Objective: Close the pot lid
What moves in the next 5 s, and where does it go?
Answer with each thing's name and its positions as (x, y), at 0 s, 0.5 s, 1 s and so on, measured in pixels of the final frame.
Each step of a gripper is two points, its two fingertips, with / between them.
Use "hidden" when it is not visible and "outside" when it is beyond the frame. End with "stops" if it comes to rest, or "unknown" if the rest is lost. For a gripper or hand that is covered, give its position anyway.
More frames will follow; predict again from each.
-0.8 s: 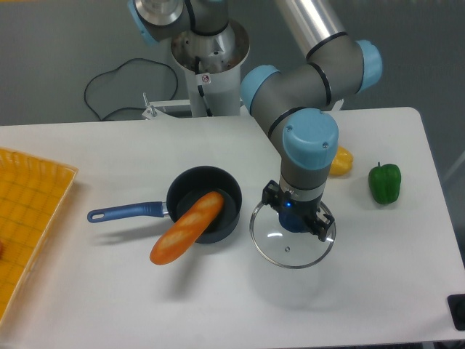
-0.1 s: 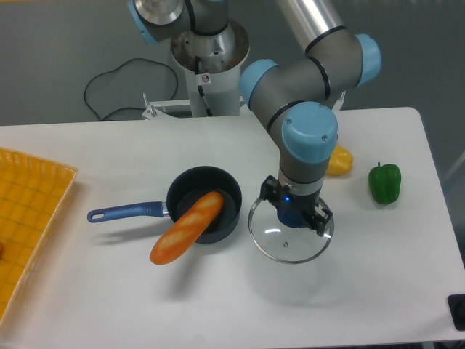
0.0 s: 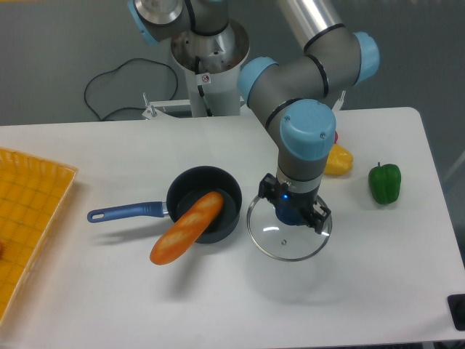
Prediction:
glass lid with blue knob: (289, 225) (262, 214) (233, 204) (223, 193) (212, 186) (204, 188) (202, 194) (202, 199) (202, 200) stops
gripper: (299, 225)/(283, 215) (273, 215)/(257, 205) (243, 202)/(228, 192) (230, 192)/(215, 183) (223, 184)/(208, 175) (211, 187)/(197, 179) (211, 195)/(197, 186) (211, 198)/(197, 190) (211, 199)/(197, 190) stops

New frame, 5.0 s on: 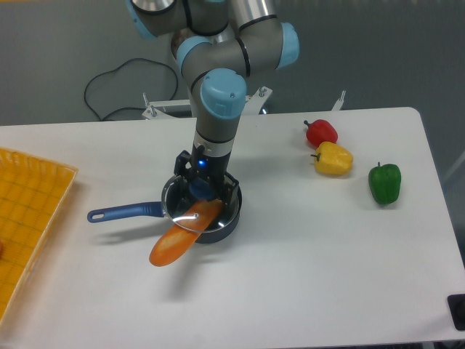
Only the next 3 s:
gripper: (210, 202)/(195, 193) (213, 202)/(194, 191) (216, 203)/(193, 189) (221, 204)/(190, 185) (230, 207)/(196, 188) (274, 191)/(233, 178) (329, 170)/(287, 158)

